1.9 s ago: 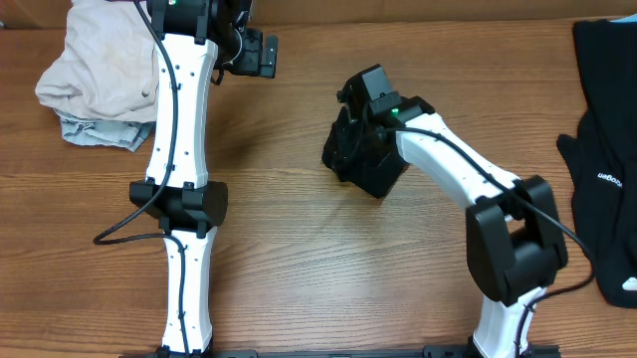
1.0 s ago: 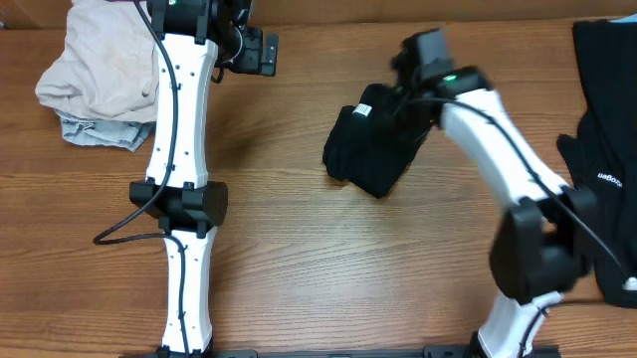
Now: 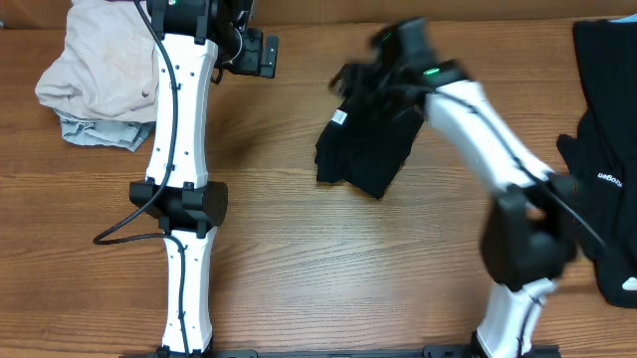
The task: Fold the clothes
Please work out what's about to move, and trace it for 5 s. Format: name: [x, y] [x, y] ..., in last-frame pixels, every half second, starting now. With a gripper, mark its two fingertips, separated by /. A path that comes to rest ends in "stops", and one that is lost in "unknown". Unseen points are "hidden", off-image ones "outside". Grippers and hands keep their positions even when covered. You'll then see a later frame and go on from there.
small folded black garment: [368, 139] [368, 139] [368, 139] [366, 138] [351, 122] [318, 87] [213, 38] [106, 20] [89, 12] [98, 35] [105, 51]
robot's left gripper: [224, 64]/[273, 67] [289, 88]/[322, 101] [326, 113]/[353, 132] [331, 124]/[353, 139] [339, 140]/[340, 140] [298, 70]/[299, 70] [183, 20]/[183, 20] [51, 11]/[51, 9] [74, 14]/[75, 13] [92, 101]/[116, 63] [60, 95]/[99, 70]
robot's right gripper: [337, 78]/[362, 89] [446, 58]/[480, 87] [446, 69]/[482, 95] [446, 73]/[482, 98] stops

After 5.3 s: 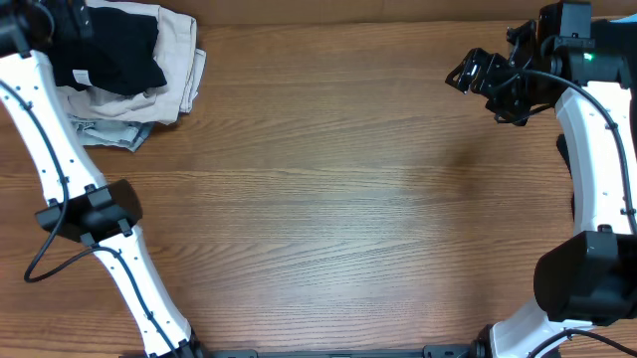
robot's left gripper: [23, 18]/[81, 10] [66, 55]/[114, 52] [73, 70]/[120, 66] outside outside outside stops
robot's right gripper: [448, 82]/[487, 105] [447, 83]/[487, 106] [450, 81]/[490, 103] [495, 12]/[552, 25] [547, 30]/[628, 33] [547, 56]/[628, 58] [547, 34]/[628, 35] [501, 96]/[573, 85] [469, 179]/[531, 166] [467, 195]/[525, 188] [465, 201]/[519, 201]

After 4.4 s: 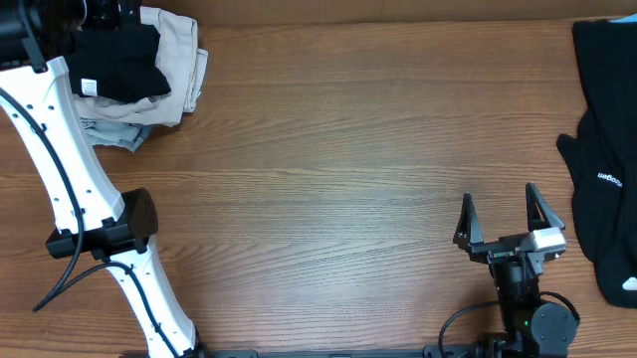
robot's left gripper: outside outside outside outside outside [160, 81]/[213, 86] [171, 118]/[226, 131] [181, 184]/[236, 197] [176, 201]/[232, 211] [171, 207]/[226, 214] [170, 207]/[225, 214]
robot's right gripper: [467, 194]/[527, 185] [465, 201]/[519, 200] stops

